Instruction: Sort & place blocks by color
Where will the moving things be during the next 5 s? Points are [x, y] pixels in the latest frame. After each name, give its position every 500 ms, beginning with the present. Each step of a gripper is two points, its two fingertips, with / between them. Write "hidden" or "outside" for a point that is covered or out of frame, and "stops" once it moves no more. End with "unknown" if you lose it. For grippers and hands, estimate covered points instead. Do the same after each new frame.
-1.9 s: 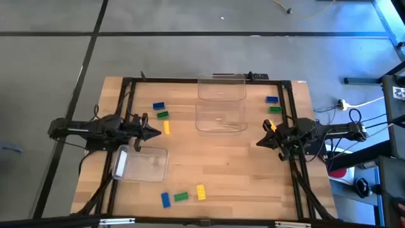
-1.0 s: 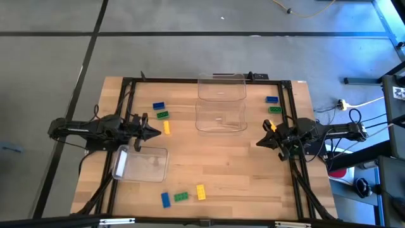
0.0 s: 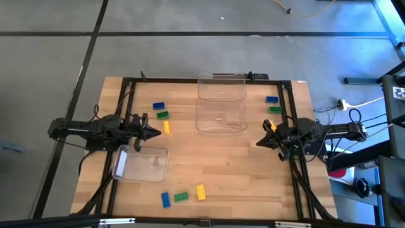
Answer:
robot's left gripper: [162, 134]/[161, 134] [162, 134]/[161, 134] [162, 134]/[161, 134] [162, 134]/[161, 134] [162, 134]/[161, 134] [157, 115]/[157, 116] [156, 99]/[161, 107] [153, 102]/[159, 110] [158, 106]/[162, 115] [164, 109]/[167, 118] [164, 111]/[166, 120]

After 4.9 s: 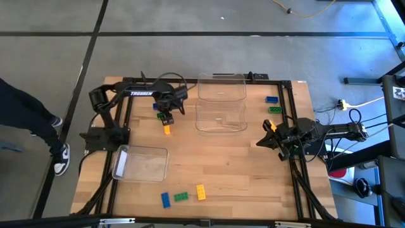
green block: [163, 115] [163, 115] [163, 115] [163, 116] [163, 116] [162, 115] hidden hidden hidden [180, 107] [180, 108]
robot's left gripper: [164, 110]/[166, 119] [164, 111]/[167, 119] [168, 110]/[170, 118] [162, 113]/[164, 121] [160, 115]/[162, 123] [161, 116]/[162, 120] [165, 97]/[167, 101] [174, 89]/[177, 92] [184, 107]/[185, 111] [184, 110]/[185, 115] [185, 111]/[185, 116]
robot's right gripper: [256, 145]/[256, 144] [256, 145]/[256, 144] [256, 145]/[256, 144] [256, 145]/[256, 144] [256, 145]/[256, 144] [256, 145]/[256, 144] [256, 145]/[256, 144] [256, 145]/[256, 144] [256, 145]/[256, 144] [256, 145]/[256, 144] [264, 111]/[264, 111]

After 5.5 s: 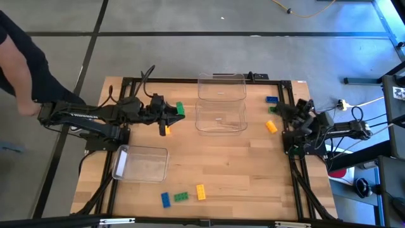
green block: [180, 109] [180, 110] [183, 113] [186, 117] [192, 120] [194, 120] [193, 121] [207, 119] [217, 116] [224, 114] [226, 100]
robot's left gripper: [185, 111]/[185, 115] [185, 113]/[185, 117] [185, 115]/[185, 119] [187, 118]/[186, 122] [197, 122]/[197, 127] [197, 123]/[197, 128] [197, 123]/[197, 128] [185, 112]/[185, 121] [164, 99]/[165, 109] stops
robot's right gripper: [278, 102]/[278, 102] [246, 108]/[246, 107] [229, 115]/[229, 113] [206, 124]/[207, 113] [191, 128]/[193, 115] [191, 125]/[193, 116] [191, 123]/[192, 118] [204, 121]/[205, 115] [226, 114]/[227, 108] [227, 113]/[228, 107] [223, 99]/[226, 94]

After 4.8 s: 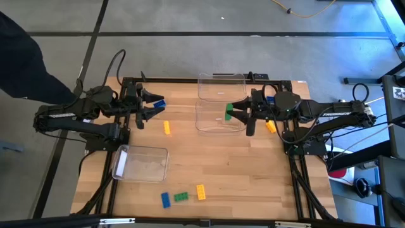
green block: [228, 112] [222, 82] hidden [222, 97] [221, 97] [220, 97] [219, 97] [218, 97] [218, 97] hidden [218, 97]
robot's right gripper: [227, 111]/[228, 105] [220, 79]/[224, 76] [220, 89]/[225, 87] [219, 94]/[224, 94] [218, 94]/[224, 94] [218, 95]/[223, 95] [216, 93]/[222, 93] [216, 93]/[221, 93] [213, 92]/[222, 91] [209, 99]/[216, 92] [226, 112]/[229, 106]

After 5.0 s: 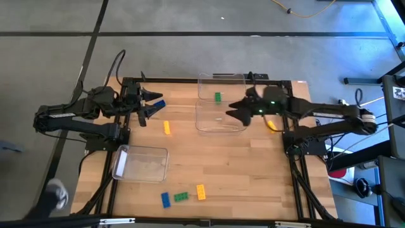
yellow block: [271, 127] [271, 127] [271, 127] [271, 127] [271, 127] [270, 127] [269, 126] [251, 98] [243, 91] hidden hidden
robot's right gripper: [226, 112]/[229, 106] [230, 109]/[230, 101] [230, 118]/[230, 106] [260, 119]/[272, 115] [264, 129]/[275, 127] [266, 128]/[275, 126] [268, 128]/[271, 127] [247, 96]/[250, 95] [241, 92]/[243, 90] [230, 103]/[232, 101] [215, 116]/[218, 115]

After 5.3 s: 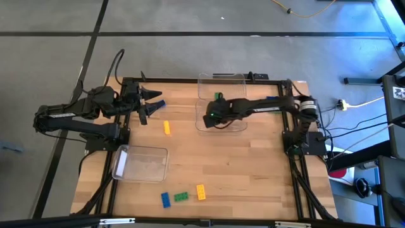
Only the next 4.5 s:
robot's left gripper: [162, 93]/[165, 102] [162, 93]/[165, 102] [162, 93]/[165, 102] [162, 93]/[165, 102] [162, 93]/[165, 102] [162, 93]/[165, 102] [162, 92]/[166, 100] [155, 98]/[161, 104] [152, 98]/[157, 105] [155, 100]/[160, 108]
robot's right gripper: [215, 119]/[219, 118] [215, 121]/[221, 119] [211, 118]/[221, 113] [226, 121]/[233, 112] [232, 109]/[232, 98] [233, 112]/[232, 100] stops

